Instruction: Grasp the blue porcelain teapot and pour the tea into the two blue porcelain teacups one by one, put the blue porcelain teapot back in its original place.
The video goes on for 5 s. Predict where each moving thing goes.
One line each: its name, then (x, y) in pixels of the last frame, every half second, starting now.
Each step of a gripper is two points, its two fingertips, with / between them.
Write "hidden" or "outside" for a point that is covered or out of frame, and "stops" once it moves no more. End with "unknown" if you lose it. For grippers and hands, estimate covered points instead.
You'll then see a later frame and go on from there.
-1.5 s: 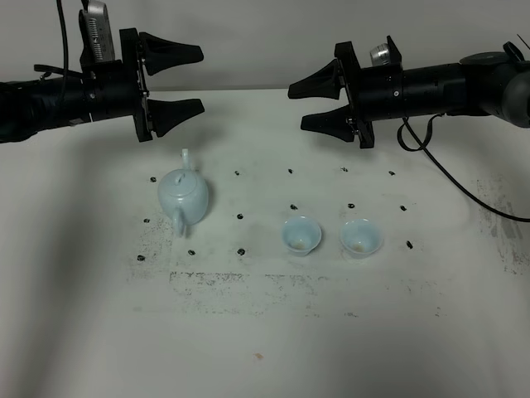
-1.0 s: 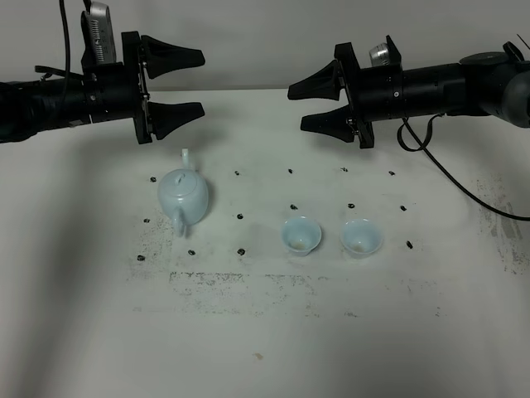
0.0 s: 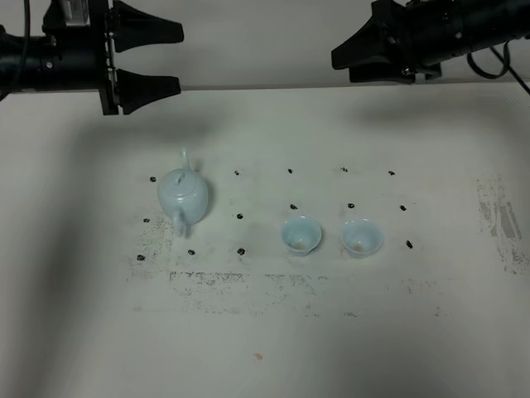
left gripper: (183, 32)/(180, 85) (171, 32)/(157, 76) (159, 31)/(134, 67) (147, 31)/(112, 58) (145, 35)/(109, 59) (144, 39)/(107, 62) (144, 42)/(106, 64) (144, 42)/(106, 65) (144, 42)/(106, 65) (144, 42)/(106, 65) (181, 66)/(141, 82)

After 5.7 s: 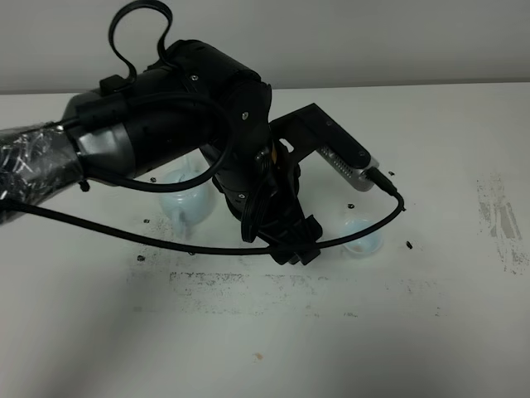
left gripper: (253, 232)/(282, 259) (226, 237)/(257, 267) (202, 227)/(239, 265) (186, 223)/(226, 266) (181, 222)/(223, 267) (182, 225)/(222, 270) (171, 228)/(213, 272) (155, 230)/(203, 271) (142, 217)/(198, 254) (116, 222)/(176, 253) (94, 234)/(155, 260)

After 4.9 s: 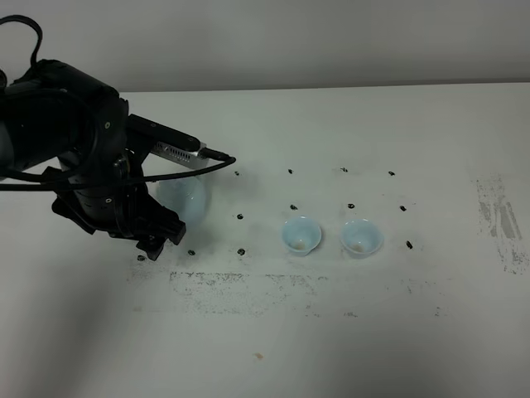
left gripper: (91, 233)/(153, 259) (109, 242)/(166, 269) (124, 244)/(174, 266) (130, 235)/(175, 255) (136, 226)/(177, 244) (139, 220)/(177, 236) (141, 220)/(177, 235) (144, 224)/(179, 239) (141, 228)/(180, 243) (140, 226)/(182, 241) (142, 221)/(182, 235)

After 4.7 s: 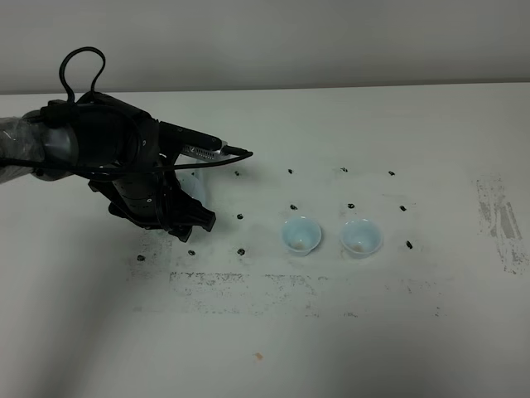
left gripper: (141, 222)/(182, 237) (143, 221)/(182, 234) (146, 219)/(182, 232) (149, 217)/(183, 228) (150, 217)/(182, 228) (152, 218)/(178, 227) (154, 220)/(174, 228) (156, 221)/(171, 228) (159, 222)/(169, 227) stops

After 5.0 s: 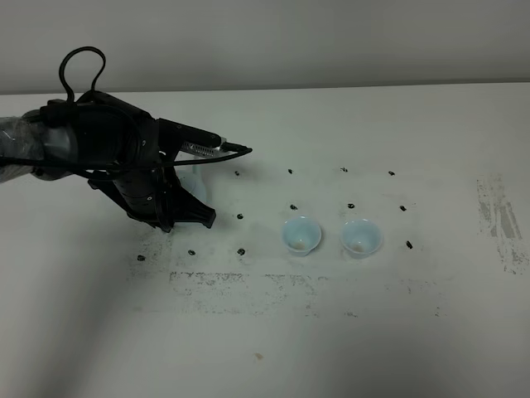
blue porcelain teapot: (181, 195) (180, 192) (185, 176) (213, 163) (241, 151) (270, 138) (297, 143) (321, 149) (327, 155) (325, 161) (327, 167)
left gripper: (161, 222)/(168, 226) (158, 215)/(166, 219) (158, 197)/(165, 202) (185, 174)/(189, 179) (212, 150)/(213, 156) (239, 126)/(237, 134) (270, 125)/(266, 132) (296, 125)/(291, 131) (304, 128)/(299, 133) (305, 132)/(300, 137) (309, 137)/(303, 142)

